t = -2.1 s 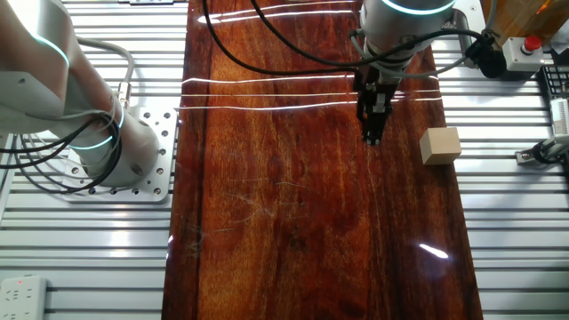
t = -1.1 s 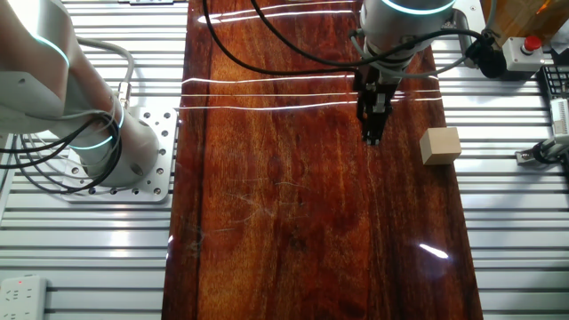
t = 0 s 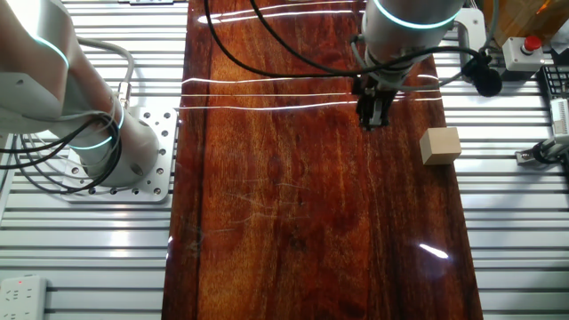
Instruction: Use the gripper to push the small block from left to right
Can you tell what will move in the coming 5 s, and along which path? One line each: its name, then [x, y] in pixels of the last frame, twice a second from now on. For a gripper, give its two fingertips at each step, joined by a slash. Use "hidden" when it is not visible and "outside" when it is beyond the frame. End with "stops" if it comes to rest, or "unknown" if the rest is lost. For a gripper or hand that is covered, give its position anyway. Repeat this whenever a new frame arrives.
gripper: [363, 112]/[363, 126] [373, 119]/[373, 119] [413, 119]/[413, 119] [447, 123]/[447, 123] [458, 129]/[458, 129] [476, 130]/[476, 130] [478, 136]/[478, 136] [478, 140]/[478, 140] [475, 145]/[475, 145] [472, 150]/[472, 150] [477, 149]/[477, 149]

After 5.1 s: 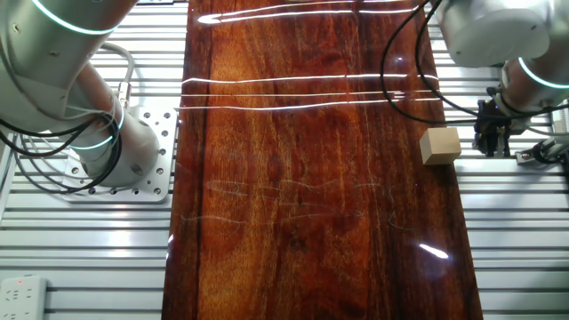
small wooden block: [440, 146] [440, 146] [440, 146] [440, 146] [440, 146] [440, 146] [438, 145] [432, 143] [429, 144] [422, 144] [409, 145]
gripper: [477, 149]/[477, 149] [474, 150]/[474, 150] [474, 150]/[474, 150] [471, 152]/[471, 152] [470, 152]/[470, 152] [466, 154]/[466, 154] [461, 157]/[461, 157] [452, 150]/[452, 150] [450, 149]/[450, 149] [442, 151]/[442, 151] [428, 155]/[428, 155]

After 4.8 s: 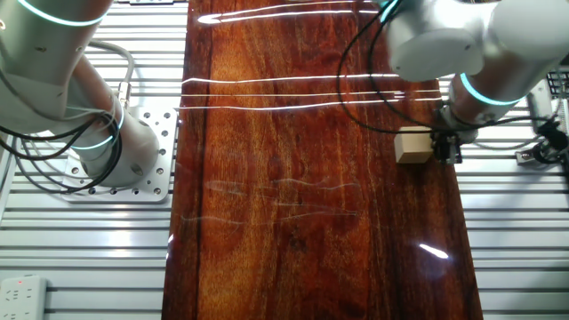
small wooden block: [413, 145] [403, 145] [393, 145] [383, 146] [371, 146] [365, 145] [362, 145] [356, 145] [350, 145] [342, 145] [334, 145]
gripper: [434, 155]/[434, 155] [422, 152]/[422, 152] [414, 147]/[414, 147] [401, 149]/[401, 149] [393, 148]/[393, 148] [387, 148]/[387, 148] [383, 147]/[383, 147] [376, 147]/[376, 147] [371, 145]/[371, 145] [365, 145]/[365, 145] [355, 147]/[355, 147]

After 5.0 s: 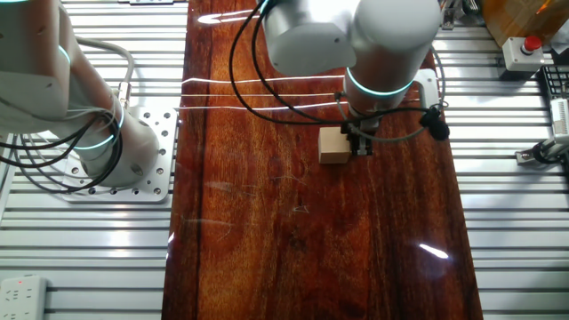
small wooden block: [334, 145] [330, 145] [323, 145] [320, 145] [317, 145] stops
gripper: [355, 147]/[355, 147] [350, 148]/[350, 148] [342, 148]/[342, 148] [340, 148]/[340, 148] [338, 148]/[338, 148] [336, 148]/[336, 148] [339, 147]/[339, 147] [353, 146]/[353, 146] [355, 145]/[355, 145] [381, 140]/[381, 140] [402, 137]/[402, 137]

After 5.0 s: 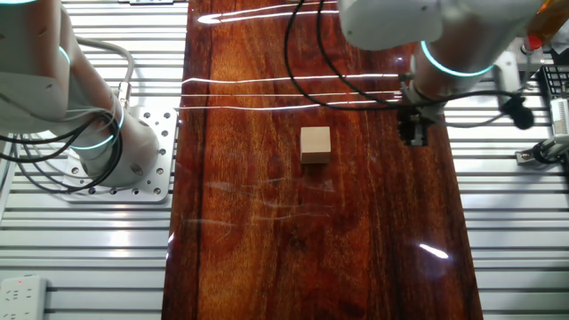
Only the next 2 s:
gripper: [402, 137]/[402, 137] [408, 131]/[408, 131] [414, 128]/[414, 128] stops

